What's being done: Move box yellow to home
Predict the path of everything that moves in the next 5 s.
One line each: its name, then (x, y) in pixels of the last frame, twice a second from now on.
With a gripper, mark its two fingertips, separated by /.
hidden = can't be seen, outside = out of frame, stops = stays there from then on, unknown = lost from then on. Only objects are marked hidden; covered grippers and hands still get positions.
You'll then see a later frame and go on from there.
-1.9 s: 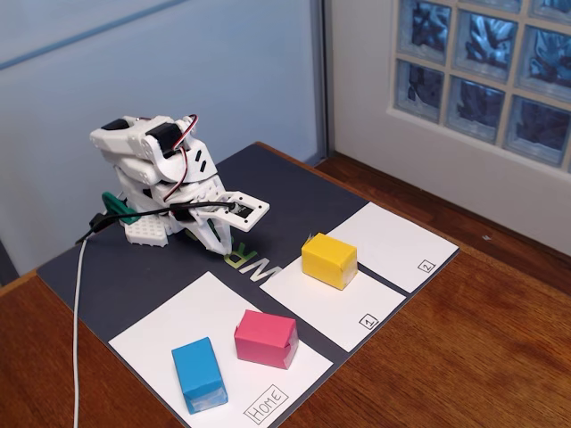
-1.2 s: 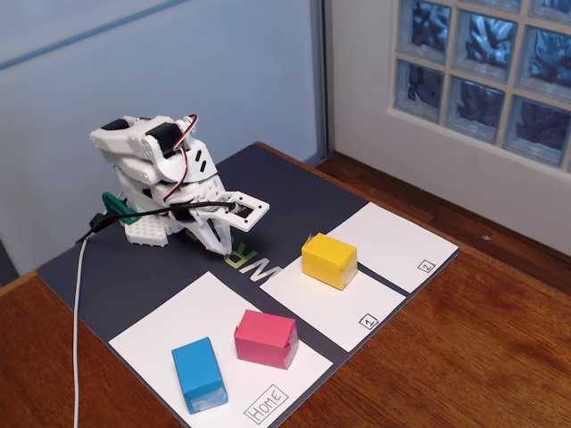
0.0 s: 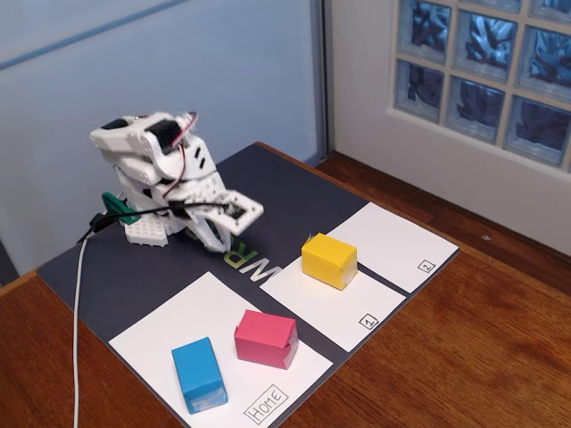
gripper: (223, 252)/(223, 252) (248, 209)/(248, 209) (278, 173)/(278, 173) (315, 196)/(315, 196) (328, 222)/(323, 228) (337, 220)/(323, 237) (335, 230)/(313, 258) (334, 248)/(312, 275) (335, 252)/(312, 279) (337, 268)/(315, 293) (338, 267)/(322, 284)

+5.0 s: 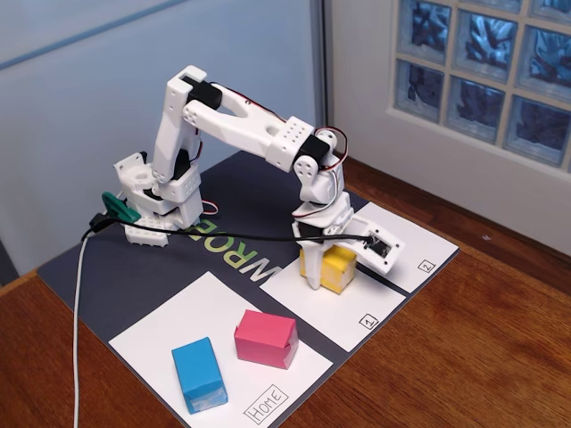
yellow box: (327, 266) (297, 202) (184, 253) (159, 296) (175, 311) (187, 308) (197, 301) (196, 303) (191, 310) stops
gripper: (338, 267)/(322, 284) (309, 210)/(295, 227) (203, 251)/(178, 265) (174, 298)/(146, 310) (190, 321)/(162, 334) (201, 309)/(175, 322) (209, 310)/(184, 324) (208, 311)/(182, 324) (207, 311)/(162, 334) (205, 300)/(154, 322) (218, 263)/(199, 269)

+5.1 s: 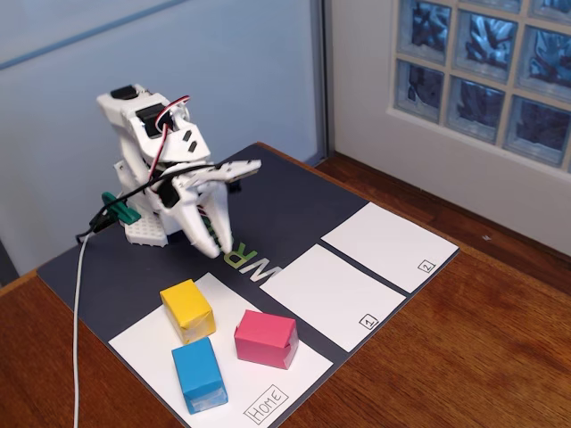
gripper: (227, 254)/(218, 257) (223, 237)/(223, 237) (219, 251)/(219, 251) stops

